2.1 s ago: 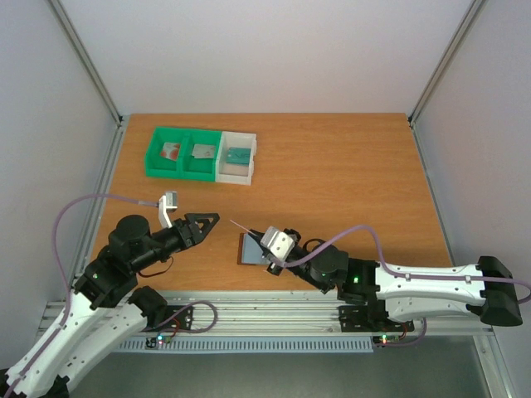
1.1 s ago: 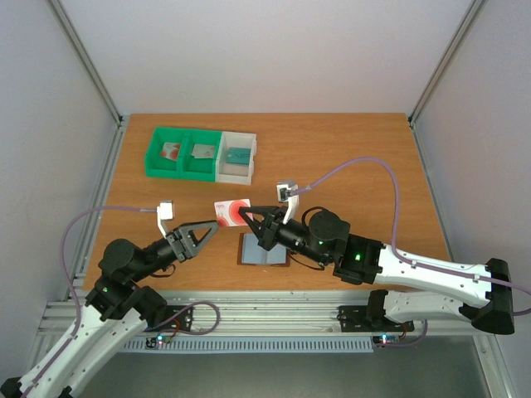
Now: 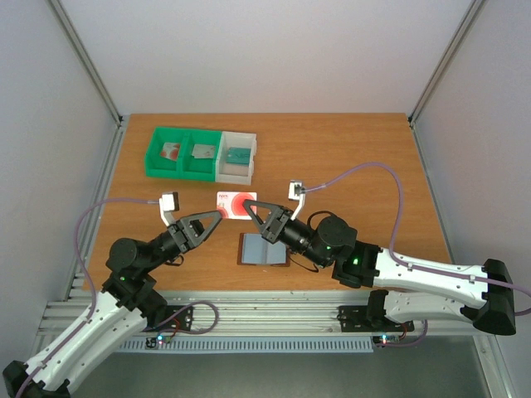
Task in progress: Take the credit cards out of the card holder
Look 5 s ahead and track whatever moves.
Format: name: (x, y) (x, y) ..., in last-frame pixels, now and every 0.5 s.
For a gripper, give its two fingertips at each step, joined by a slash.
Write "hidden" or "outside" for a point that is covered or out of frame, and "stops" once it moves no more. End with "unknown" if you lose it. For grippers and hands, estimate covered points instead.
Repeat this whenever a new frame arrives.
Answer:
white card with red circles: (236, 206) (237, 205) (240, 207) (238, 202) (231, 175) (194, 141) (167, 135) (160, 135) (165, 146) (168, 149) (168, 149)
robot's left gripper: (224, 211)/(222, 213) (224, 211)/(223, 211) (226, 213)/(226, 213) (228, 210)/(228, 210) (229, 185)/(229, 185) (181, 143)/(181, 143) (152, 133)/(152, 133) (152, 131)/(152, 131) (158, 145)/(158, 145) (161, 146)/(161, 146) (158, 142)/(164, 136)
robot's right gripper: (245, 202)/(245, 202) (245, 202)/(245, 202) (249, 207)/(249, 207) (257, 218)/(271, 207) (277, 237)/(295, 217) (281, 248)/(301, 223) (283, 245)/(305, 216) (272, 238)/(296, 208) (261, 232)/(286, 203) (259, 226)/(285, 198) (262, 223)/(288, 196)

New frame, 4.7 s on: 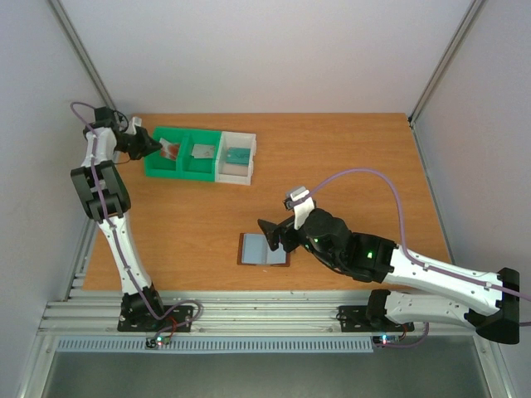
robot's left gripper: (162, 146)/(163, 145) (154, 137)/(161, 130) (148, 133)/(159, 122) (155, 177)/(175, 160) (178, 209)/(193, 195) (192, 222)/(208, 212) (212, 234)/(226, 225) (234, 239)/(243, 233) (240, 238)/(248, 232) (242, 239)/(249, 234) (244, 240)/(251, 235)
robot's right gripper: (260, 225)/(285, 198) (263, 222)/(289, 195) (266, 221)/(294, 198) (273, 229)/(298, 209) (272, 232)/(280, 226) (261, 246)/(268, 242) (257, 246)/(260, 244) stops

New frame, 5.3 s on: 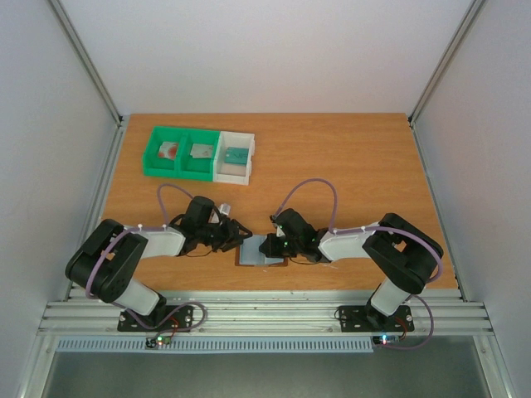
brown card holder with clear sleeves: (261, 250) (267, 250) (268, 250) (268, 250) (268, 250) (268, 250) (268, 250) (270, 250) (277, 252) stops
robot's left gripper: (246, 241)/(253, 235) (256, 243)/(263, 237) (265, 239)/(271, 235) (276, 239)/(282, 235) (251, 236)/(263, 229) (245, 243)/(259, 236) (249, 246)/(261, 238) (255, 244)/(263, 239) (262, 242)/(266, 239) stops
robot's right gripper: (260, 247)/(260, 247) (261, 246)/(263, 245) (270, 243)/(278, 239) (280, 245)/(288, 240) (275, 250)/(280, 248) (277, 254)/(281, 251) (277, 254)/(281, 251) (277, 255)/(281, 253) (278, 252)/(284, 249) (278, 253)/(284, 251) (280, 253)/(281, 253)

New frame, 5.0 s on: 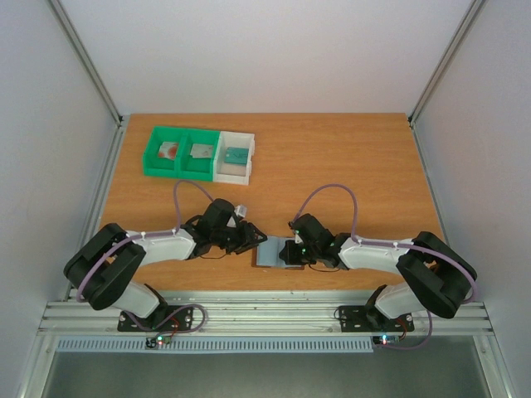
robot's left gripper: (259, 243)/(267, 239) (262, 241)/(271, 237) (260, 244)/(270, 240) (261, 245)/(272, 241) (267, 244)/(276, 239) (274, 242)/(281, 238) (288, 246)/(295, 243) (285, 244)/(290, 242) (264, 248)/(264, 248) (262, 251)/(262, 251) (260, 251)/(260, 251)
robot's right gripper: (280, 253)/(281, 252) (280, 253)/(281, 252) (280, 253)/(281, 252) (280, 253)/(281, 252) (280, 253)/(281, 252) (283, 252)/(288, 250) (292, 247)/(299, 243) (291, 246)/(298, 243) (281, 254)/(286, 251) (274, 252)/(277, 251) (277, 248)/(277, 248)

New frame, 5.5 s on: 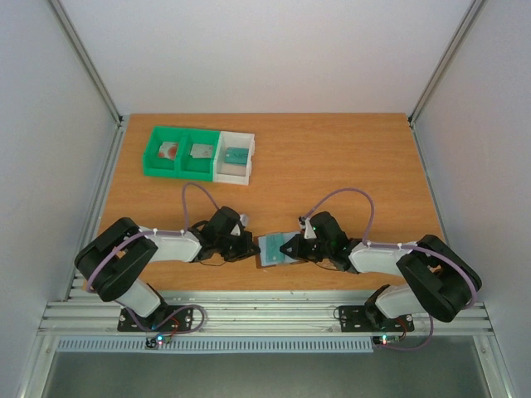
teal VIP card: (275, 248) (276, 248) (277, 249) (277, 248) (278, 248) (280, 247) (282, 247) (286, 247) (292, 246) (302, 243) (307, 234)
brown card holder with clear sleeves: (281, 250) (284, 250) (287, 250) (287, 249) (288, 249) (290, 248) stops
robot's left gripper: (260, 251)/(260, 251) (265, 250)/(265, 250) (266, 250)/(266, 250) (267, 250)/(267, 250) (267, 248)/(267, 248) (268, 248)/(268, 248) (269, 247)/(269, 247) (270, 247)/(270, 247) (271, 248)/(271, 248) (272, 248)/(272, 248) (274, 242)/(286, 241)
robot's right gripper: (280, 247)/(281, 247) (281, 249)/(281, 249) (282, 249)/(285, 248) (282, 249)/(283, 249) (287, 246)/(287, 246) (289, 245)/(289, 245) (288, 245)/(288, 245) (295, 246)/(295, 246) (295, 246)/(295, 246) (307, 242)/(307, 242) (312, 233)/(312, 233)

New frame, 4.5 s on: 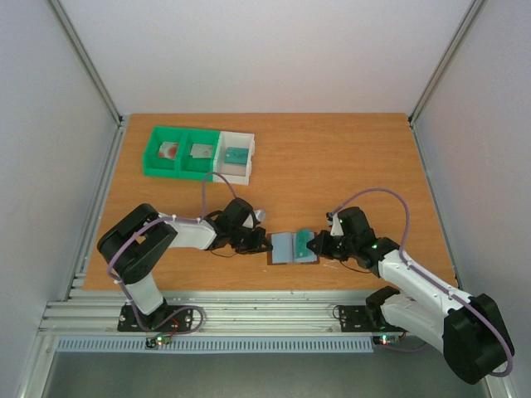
teal VIP card: (303, 243) (307, 234) (310, 224) (313, 221) (310, 225) (295, 252) (295, 264) (295, 275) (291, 262) (284, 233) (277, 205)
robot's left gripper: (272, 248)/(272, 248) (274, 242)/(286, 241) (291, 227)/(300, 224) (303, 225)/(303, 225) (296, 234)/(296, 234) (284, 260)/(284, 260) (285, 272)/(285, 272) (285, 273)/(285, 273) (279, 252)/(286, 259) (242, 222)/(257, 226) (239, 221)/(251, 222)
robot's right gripper: (307, 242)/(307, 242) (312, 233)/(312, 233) (318, 226)/(318, 226) (320, 225)/(320, 225) (321, 236)/(326, 229) (311, 252)/(315, 243) (298, 251)/(302, 244) (296, 262)/(298, 257) (294, 253)/(294, 253) (290, 222)/(290, 222) (289, 196)/(289, 196)

